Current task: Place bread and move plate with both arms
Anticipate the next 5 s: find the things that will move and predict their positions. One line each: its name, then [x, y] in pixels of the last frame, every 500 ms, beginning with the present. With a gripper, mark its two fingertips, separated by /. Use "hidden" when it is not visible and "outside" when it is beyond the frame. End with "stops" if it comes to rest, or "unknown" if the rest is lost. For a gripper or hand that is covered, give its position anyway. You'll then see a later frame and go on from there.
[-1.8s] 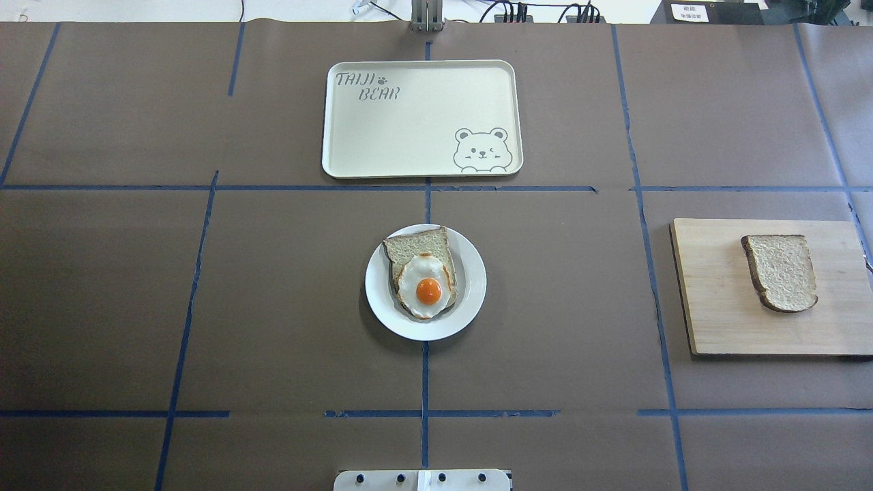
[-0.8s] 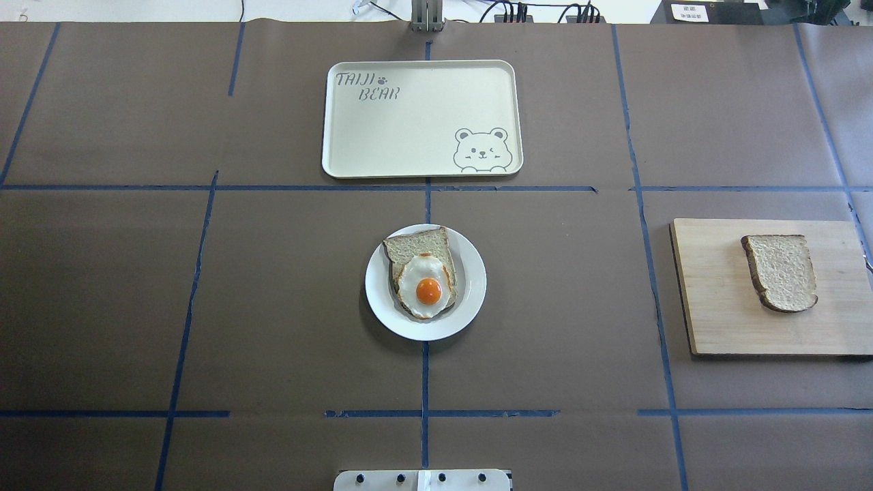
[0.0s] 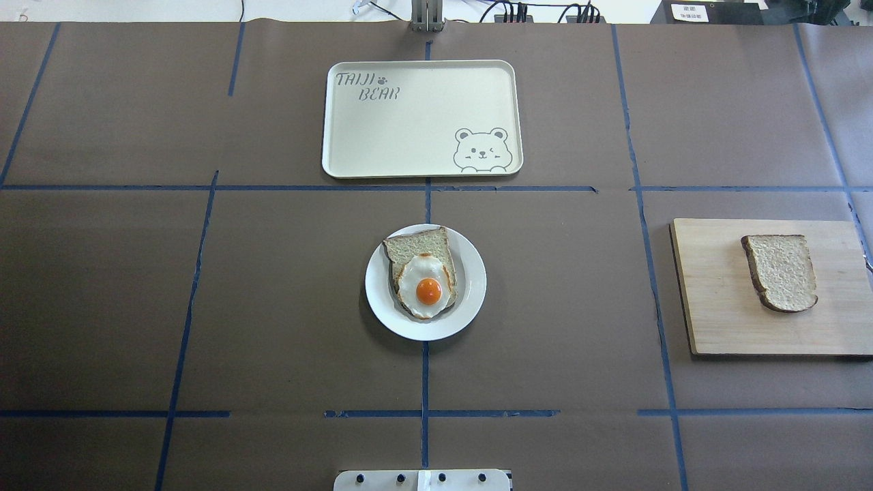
robot's right gripper: outside outside outside outside [856, 240]/outside [812, 255]/[861, 257] [795, 259]/[840, 261] [790, 267]/[830, 267] [792, 269]/[830, 270] stops

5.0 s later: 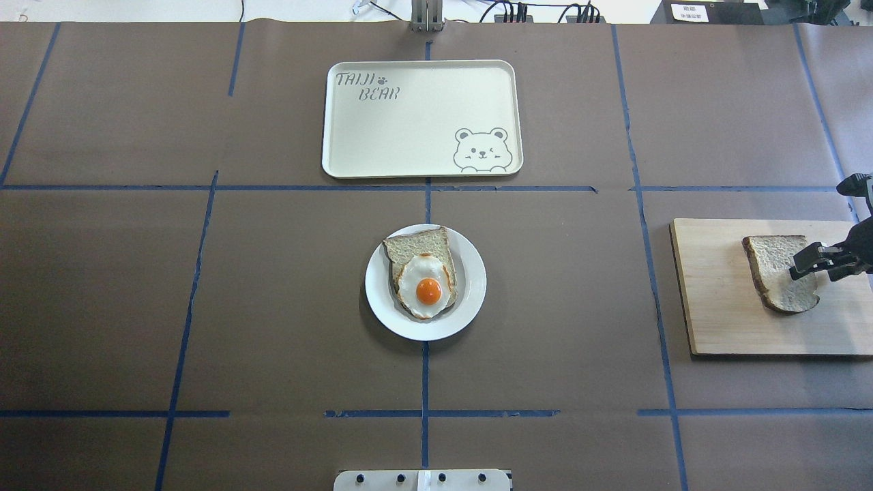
plain bread slice: [782, 273] [775, 271] [769, 270] [767, 262] [763, 240] [729, 203] [618, 169] [482, 205] [422, 271] [412, 278] [414, 274]
robot's right gripper: [794, 274]/[831, 275] [799, 272]/[812, 272] [802, 269]/[803, 269] [800, 262]/[801, 262] [802, 234]/[803, 234] [770, 197]/[770, 197] [657, 154]/[657, 155] [502, 198]/[502, 198] [441, 275]/[442, 275] [433, 279]/[433, 279] [443, 267]/[443, 267]

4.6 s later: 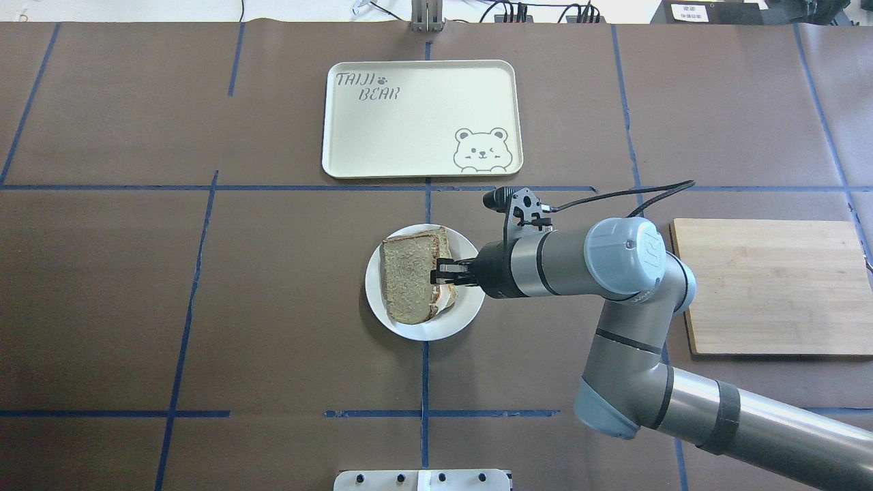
plain bread slice: [411, 278] [415, 273] [419, 268] stops
robot's left gripper: outside outside outside outside outside outside/[31, 151] [104, 164]/[140, 142] [197, 205]/[230, 178] [277, 252]/[307, 227] [337, 280]/[365, 260] [352, 285]/[376, 269]
robot's right gripper: [433, 277]/[434, 278] [446, 263]/[447, 264] [445, 257]/[453, 258] [433, 239]/[473, 248] [471, 179]/[514, 194] [545, 128]/[598, 138] [646, 122]/[704, 110] [738, 143]/[792, 129] [821, 185]/[870, 171] [845, 198]/outside [850, 197]/outside

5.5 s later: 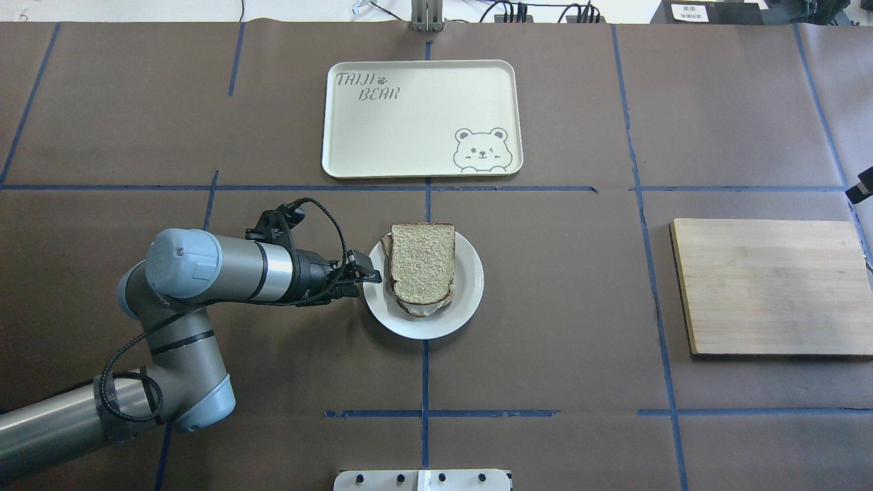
plain bread slice: [423, 263] [423, 263] [424, 263] [427, 262] [430, 261] [430, 236] [429, 206] [430, 162] [430, 113] [428, 93] [424, 92]
round white plate: [423, 281] [423, 281] [424, 281] [427, 280] [430, 280] [428, 257] [424, 228] [428, 187] [434, 138] [433, 116] [428, 113]
bread slice with egg: [417, 271] [417, 271] [418, 271] [421, 270] [424, 269] [422, 246] [419, 217] [420, 176] [422, 128] [421, 108] [419, 105]
fried egg: [423, 284] [423, 284] [424, 283] [427, 282] [430, 281] [430, 257] [428, 228] [431, 186] [435, 136] [434, 114] [430, 110]
robot's left gripper: [360, 292]/[381, 278] [370, 301]/[389, 289] [376, 302]/[392, 292] [379, 303]/[396, 293] [387, 300]/[394, 296] [392, 290]/[396, 288] [387, 249]/[388, 248] [386, 208]/[388, 206] [406, 155]/[406, 153] [413, 137]/[413, 135] [412, 139]/[412, 137]
robot's right gripper: [852, 198]/outside [854, 198]/outside [860, 198]/outside [866, 196]/outside [868, 195]/outside stops

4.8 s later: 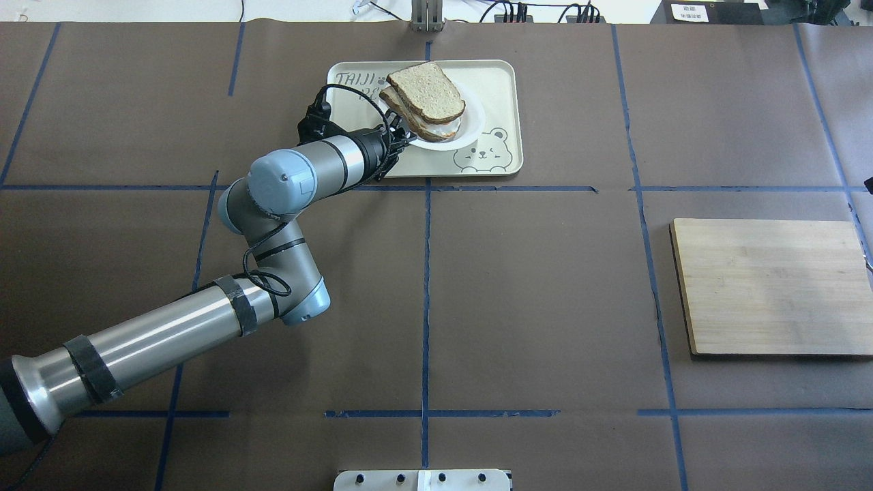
robot's left gripper: [413, 139]/[414, 137] [410, 135]/[411, 133] [391, 143]/[398, 124] [303, 143]/[325, 102] [157, 111]/[188, 76] [44, 88]/[88, 69] outside outside outside outside outside
robot's right gripper: [871, 188]/outside [871, 189]/outside [871, 190]/outside [872, 192]/outside [872, 192]/outside outside outside outside outside outside outside

